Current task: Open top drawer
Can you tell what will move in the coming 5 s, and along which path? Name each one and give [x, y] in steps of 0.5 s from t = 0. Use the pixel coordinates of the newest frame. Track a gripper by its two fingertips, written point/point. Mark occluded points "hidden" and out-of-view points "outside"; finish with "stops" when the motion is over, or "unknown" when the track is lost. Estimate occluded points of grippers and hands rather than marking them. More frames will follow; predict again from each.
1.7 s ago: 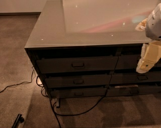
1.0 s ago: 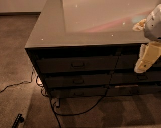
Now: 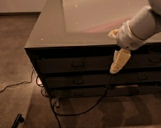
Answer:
robot gripper: [109, 35]/[112, 72] [107, 37]/[110, 74] [104, 39]/[108, 75] [103, 42]/[107, 76] [104, 47]/[106, 78] [101, 49]/[103, 79] [98, 51]/[100, 80] [94, 54]/[96, 81] [89, 56]/[91, 81] [88, 55]/[90, 79] [91, 56]/[91, 79]

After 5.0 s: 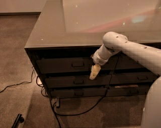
gray top drawer: [77, 64] [77, 64] [77, 64] [77, 64] [77, 64] [77, 64] [77, 65] [77, 65] [77, 66] [77, 67] [78, 68]
robot gripper: [91, 56]/[91, 79] [90, 57]/[91, 79] [90, 56]/[91, 78] [91, 56]/[92, 77] [92, 55]/[92, 76] [92, 56]/[92, 77] [93, 58]/[92, 73] [93, 60]/[93, 68] [93, 61]/[93, 66] [93, 61]/[93, 66] [93, 61]/[93, 68]

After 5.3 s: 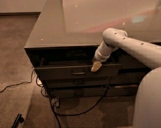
gray top drawer: [78, 69] [78, 69] [78, 69] [78, 71] [78, 75] [79, 79] [78, 75] [78, 75] [78, 75] [79, 79] [79, 83]
green chip bag: [76, 52] [77, 53] [77, 53] [77, 54] [78, 59] [78, 63] [78, 58] [77, 58] [77, 58] [78, 63] [79, 68]
robot gripper: [93, 61]/[93, 71] [94, 56]/[94, 76] [95, 60]/[95, 81] [97, 66]/[96, 84] [98, 75]/[98, 81] [99, 78]/[99, 89] [98, 73]/[98, 85] [99, 69]/[100, 93] [100, 71]/[100, 94] [102, 79]/[101, 93] [102, 87]/[102, 96]

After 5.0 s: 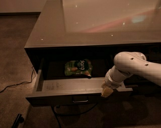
robot gripper: [102, 87]/[102, 96] [102, 86]/[102, 95] [101, 86]/[102, 96] [102, 82]/[103, 103] [104, 76]/[105, 105] [105, 73]/[105, 101] [105, 73]/[104, 96] [104, 79]/[103, 88] [103, 81]/[103, 83] [102, 80]/[102, 83] [101, 81]/[100, 83]

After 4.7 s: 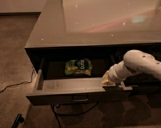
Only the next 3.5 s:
gray top drawer: [79, 82] [79, 82] [79, 84] [79, 86] [80, 88] stops
green chip bag: [79, 67] [79, 67] [79, 69] [79, 71] [79, 73] stops
robot gripper: [102, 80]/[102, 82] [100, 81]/[100, 83] [101, 84]/[100, 86] [102, 87]/[102, 89] [104, 90]/[104, 93] [105, 92]/[105, 94] stops

